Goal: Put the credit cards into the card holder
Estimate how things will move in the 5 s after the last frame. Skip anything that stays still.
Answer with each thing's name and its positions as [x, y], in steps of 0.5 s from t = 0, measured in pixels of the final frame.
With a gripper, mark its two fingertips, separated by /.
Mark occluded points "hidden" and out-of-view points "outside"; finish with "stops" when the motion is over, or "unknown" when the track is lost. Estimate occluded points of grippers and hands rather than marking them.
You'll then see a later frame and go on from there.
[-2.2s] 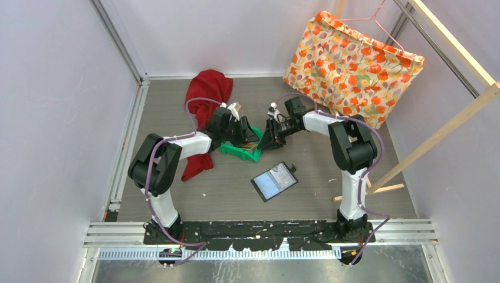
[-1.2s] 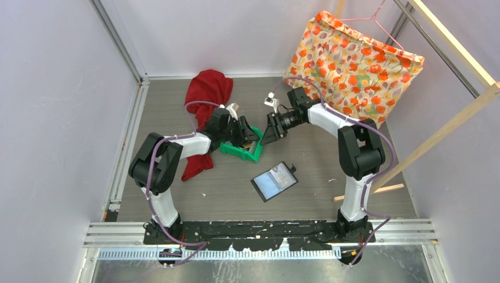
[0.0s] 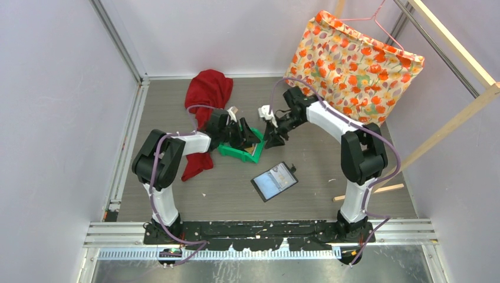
robot's left gripper: [252, 145]/[260, 141] [252, 146]/[260, 143] [251, 146]/[255, 145] [249, 146]/[250, 146] [247, 142]/[248, 142] [250, 144]/[254, 141] [256, 144]/[257, 143] [253, 140]/[254, 139] [253, 141]/[255, 139] [255, 144]/[260, 142] [257, 145]/[257, 145]

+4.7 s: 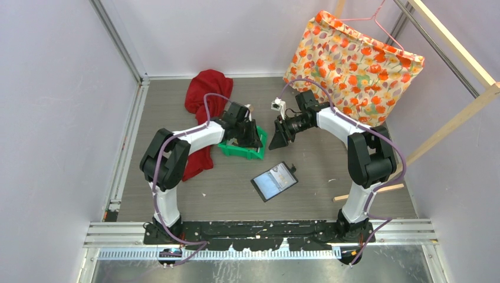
robot's left gripper: [258, 146]/[262, 145] [254, 144]/[254, 144] [248, 142]/[249, 142] [247, 142]/[248, 142] [249, 140]/[249, 141] [247, 140]/[247, 140] [244, 138]/[245, 138] [247, 139]/[247, 139] stops
robot's right gripper: [269, 148]/[271, 145] [269, 148]/[271, 145] [262, 139]/[265, 138] [250, 130]/[255, 130] [249, 129]/[258, 130] [249, 130]/[256, 131] [251, 134]/[257, 134] [257, 124]/[256, 114] [256, 137]/[252, 129] [252, 134]/[250, 129] [250, 133]/[249, 131]

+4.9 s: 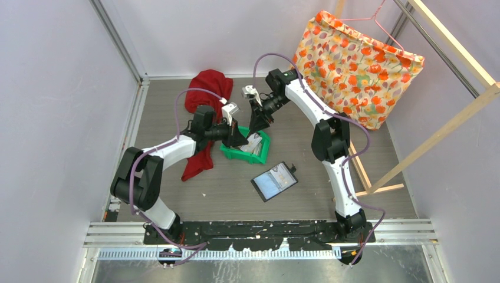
glossy black credit card: [251, 142] [250, 141] [246, 137] [251, 129] [266, 142] [272, 135] [272, 134] [268, 133] [268, 144] [271, 149] [274, 149]
robot's left gripper: [248, 142]/[248, 142] [246, 141]/[247, 141] [240, 140]/[245, 143] [224, 119]/[238, 126] [241, 143]/[250, 145] [255, 152]/[264, 152] [263, 139]/[267, 136] [263, 134]/[263, 134] [261, 142]/[261, 142] stops
robot's right gripper: [250, 133]/[249, 130] [249, 132]/[249, 131] [245, 129]/[245, 129] [252, 119]/[252, 119] [273, 135]/[273, 135] [280, 127]/[280, 127] [281, 127]/[281, 127] [281, 128]/[282, 131] [278, 143]/[282, 140] [277, 147]/[278, 146] [277, 147]/[277, 147]

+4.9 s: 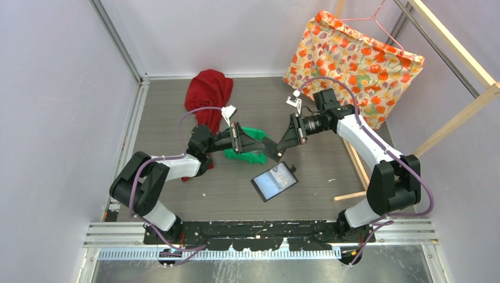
green plastic bin: [245, 145] [246, 145] [247, 145] [243, 139] [240, 133] [238, 128] stops
glossy black credit card: [272, 149] [281, 147] [282, 148] [282, 148] [282, 153] [283, 168] [283, 177] [283, 176] [281, 177] [278, 179] [277, 180]
robot's left gripper: [264, 146]/[264, 146] [245, 141]/[253, 149] [239, 144]/[243, 160] [242, 153]/[242, 158] [239, 134]/[242, 140] [226, 128]/[241, 137] [231, 180]/[243, 179] [240, 186]/[250, 180] [249, 186]/[256, 181] [255, 187]/[260, 183] [255, 186]/[261, 180]
robot's right gripper: [277, 148]/[277, 148] [287, 146]/[287, 146] [288, 147]/[288, 147] [288, 147]/[288, 147] [289, 150]/[289, 150] [287, 167]/[287, 167] [287, 176]/[288, 176] [287, 174]/[287, 174] [286, 174]/[286, 174] [282, 176]/[282, 176] [281, 178]/[281, 178]

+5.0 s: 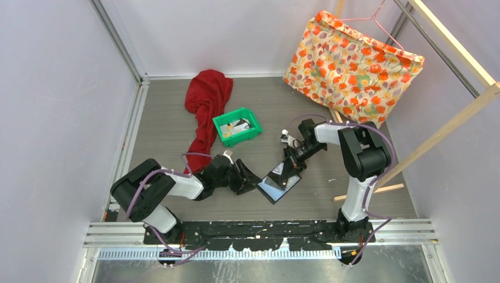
glossy black credit card: [277, 181] [274, 182] [274, 183] [275, 183] [274, 185] [273, 186] [273, 187] [272, 187] [270, 189] [268, 190] hidden
robot's left gripper: [255, 186]/[261, 179] [254, 189]/[259, 180] [258, 191]/[263, 183] [260, 190]/[264, 183] [260, 190]/[264, 183] [257, 190]/[262, 183] [242, 188]/[253, 176] [234, 188]/[246, 174] [251, 196]/[261, 181] [259, 189]/[267, 176] [261, 182]/[268, 174]
robot's right gripper: [282, 179]/[282, 179] [279, 180]/[280, 180] [276, 182]/[280, 182] [276, 182]/[281, 181] [275, 188]/[279, 185] [277, 178]/[283, 173] [293, 166]/[301, 161] [298, 168]/[300, 168] [293, 173]/[294, 172] stops

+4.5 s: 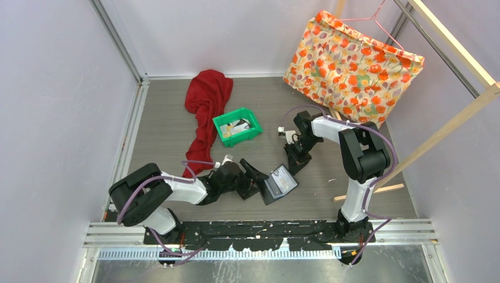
robot's left gripper: [259, 188]/[267, 176] [261, 182]/[268, 173] [275, 175]/[280, 168] [276, 176]/[278, 173] [274, 173]/[277, 170] [274, 171]/[278, 168] [271, 172]/[274, 170] stops
robot's right gripper: [291, 175]/[292, 174] [290, 175]/[291, 175] [289, 176]/[290, 175] [289, 172]/[290, 172] [287, 169]/[288, 169] [281, 166]/[281, 166] [281, 160]/[284, 158] [281, 156]/[284, 154] [280, 161]/[281, 159] [281, 160]/[281, 160] [281, 169]/[281, 169]

